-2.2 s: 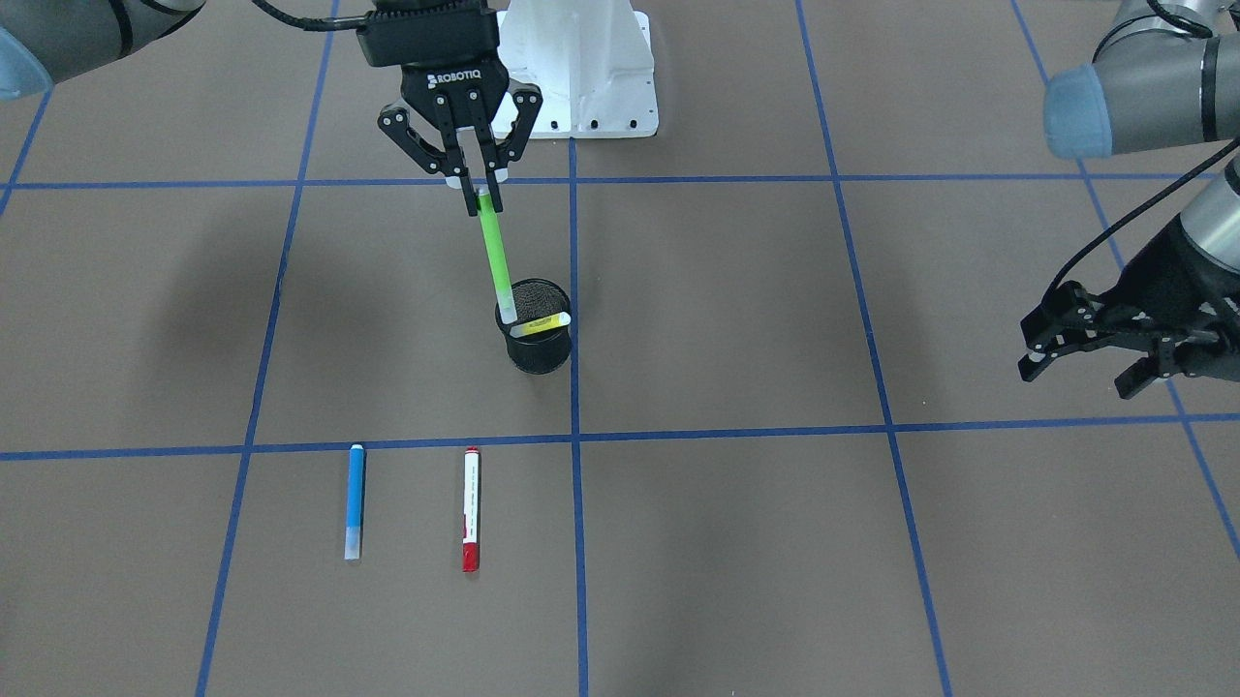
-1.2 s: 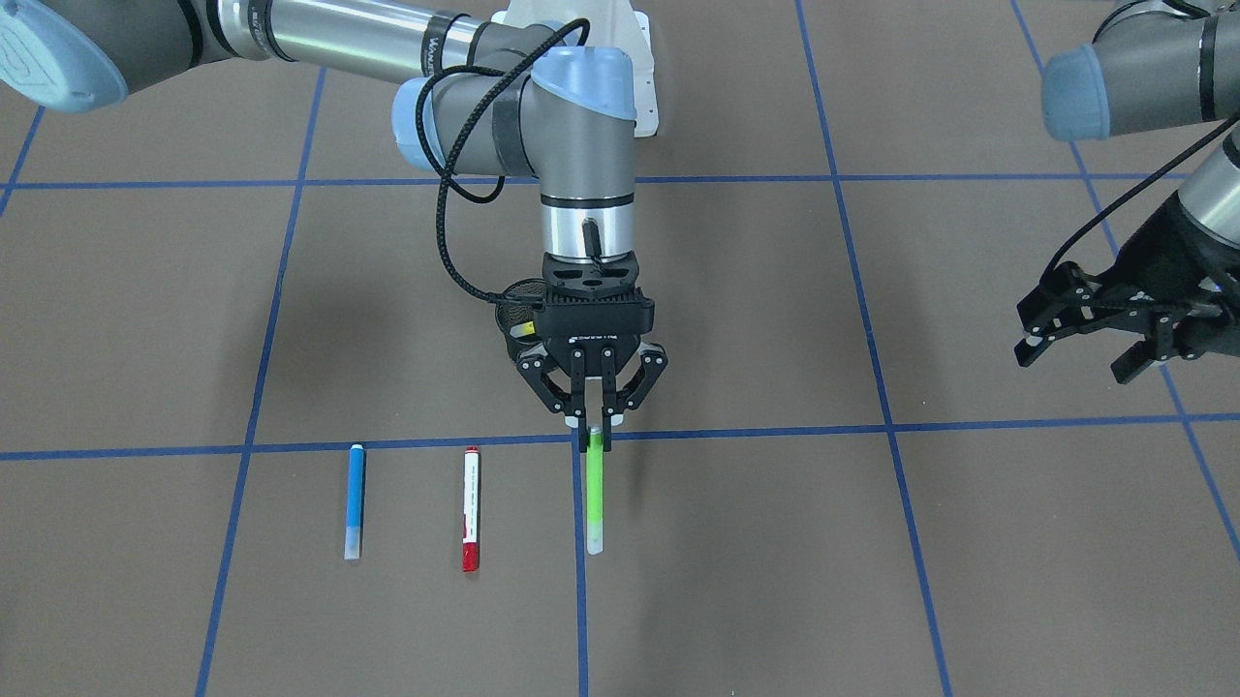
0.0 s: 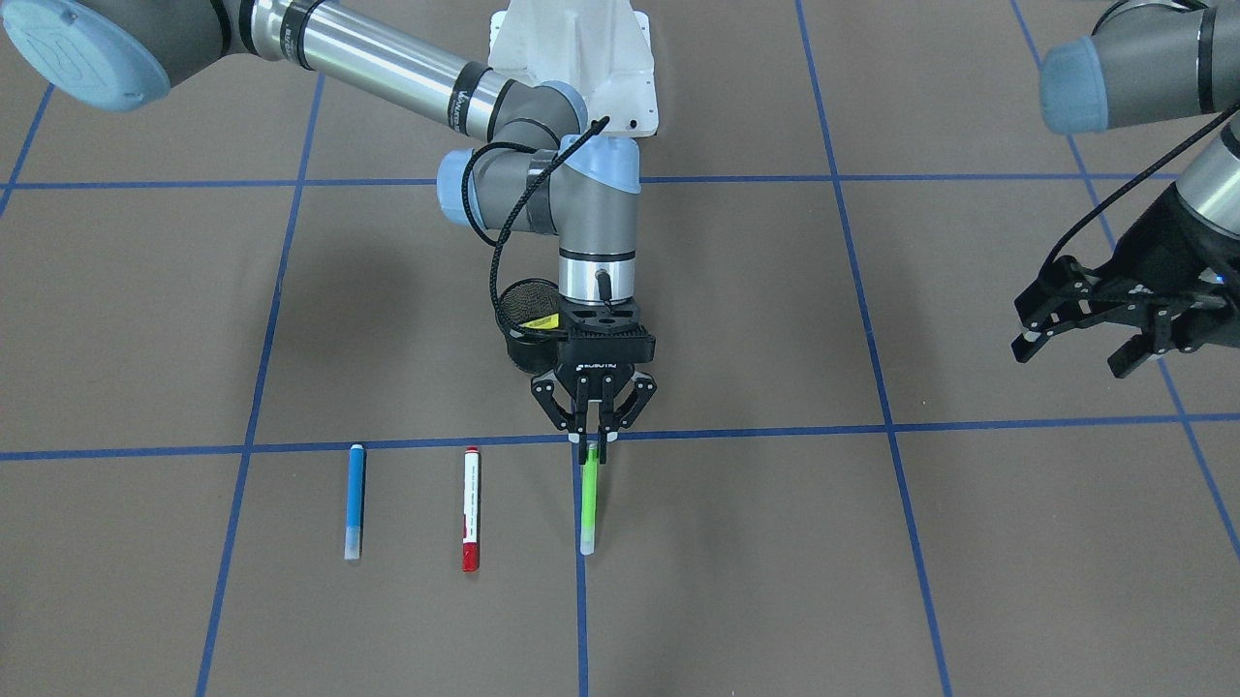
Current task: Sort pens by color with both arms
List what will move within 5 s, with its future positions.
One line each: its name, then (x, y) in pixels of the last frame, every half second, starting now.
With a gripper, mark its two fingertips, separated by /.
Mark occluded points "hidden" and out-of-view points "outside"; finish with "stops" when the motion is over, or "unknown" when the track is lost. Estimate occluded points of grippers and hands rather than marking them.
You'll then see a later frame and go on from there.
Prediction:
green highlighter pen: (589, 500) (580, 496) (557, 496) stops
robot's left gripper: (1111, 370)/(1020, 355) (1106, 369)/(1016, 355) (1041, 359)/(958, 349) (874, 327)/(799, 322) (712, 295)/(640, 302) (633, 287)/(565, 303) (597, 309)/(535, 327) (587, 315)/(534, 329) (577, 313)/(536, 323) stops
robot's right gripper: (599, 461)/(584, 461) (608, 459)/(576, 461) (634, 436)/(558, 445) (488, 413)/(400, 423) (276, 405)/(186, 413) (152, 392)/(61, 401) (110, 388)/(19, 398) (102, 389)/(11, 399) stops

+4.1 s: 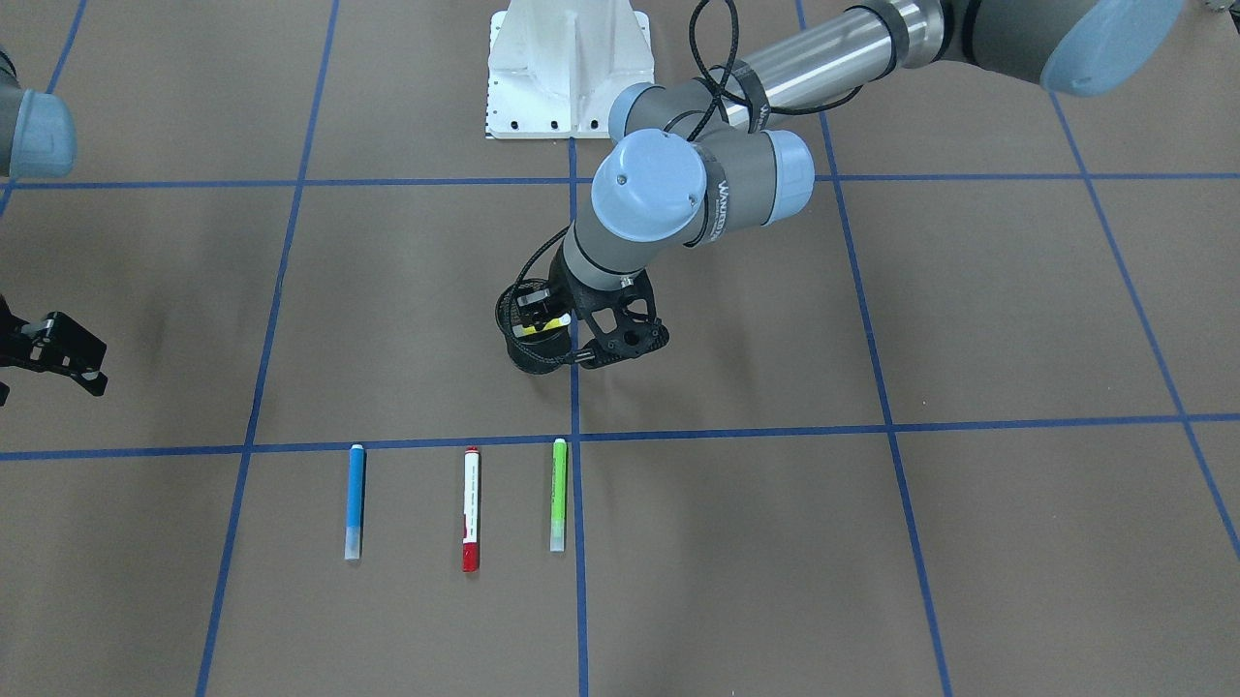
yellow highlighter pen: (541, 325) (541, 325) (541, 325) (541, 325) (542, 300) (582, 349) (628, 411) (674, 472) (701, 510) (697, 516) (684, 512)
robot's left gripper: (576, 314)/(538, 323) (575, 315)/(539, 324) (567, 321)/(550, 325) (565, 322)/(552, 325) (564, 297)/(550, 299) (605, 287)/(590, 288) (655, 367)/(638, 367) (703, 434)/(686, 435) (720, 466)/(704, 468) (711, 488)/(696, 489) (701, 484)/(685, 486)
robot's right gripper: (100, 389)/(9, 399) (100, 388)/(8, 399) (96, 386)/(5, 397) (94, 385)/(3, 397) (92, 384)/outside (88, 384)/outside (86, 385)/outside stops

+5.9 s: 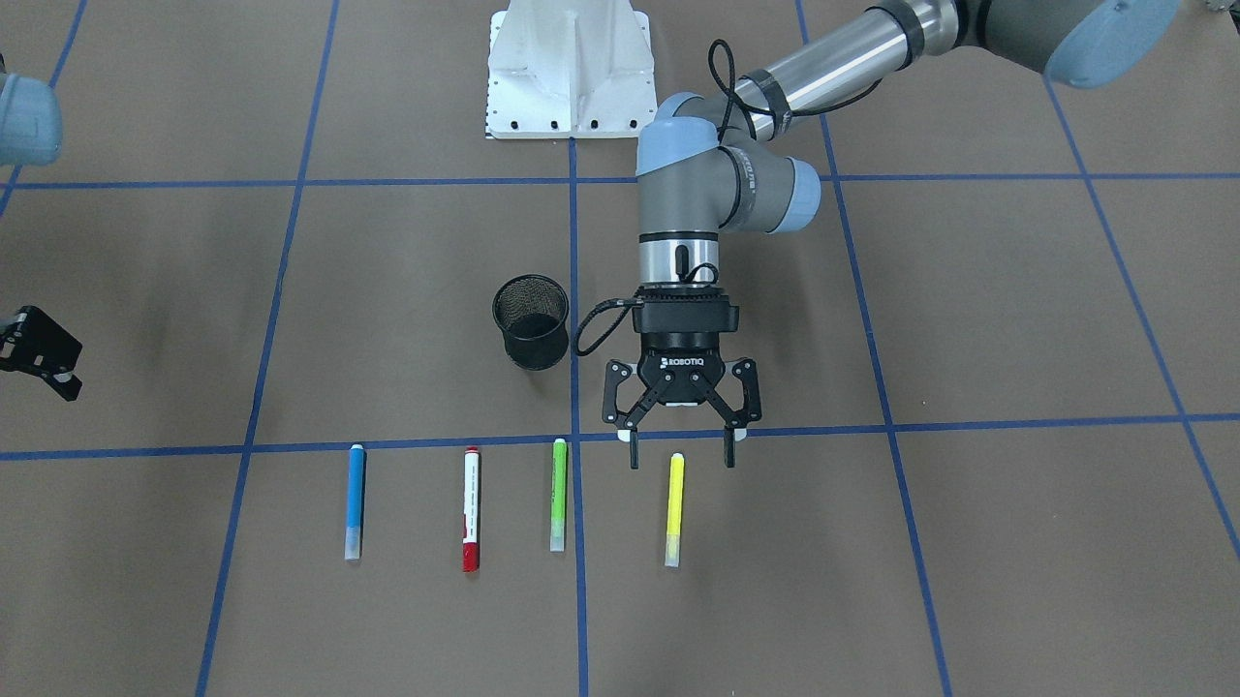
robot's left gripper: (727, 467)/(640, 468) (946, 500)/(850, 495) (1221, 432)/(1126, 420) outside outside outside outside stops
robot's right gripper: (74, 394)/outside (59, 403)/outside outside outside outside outside stops

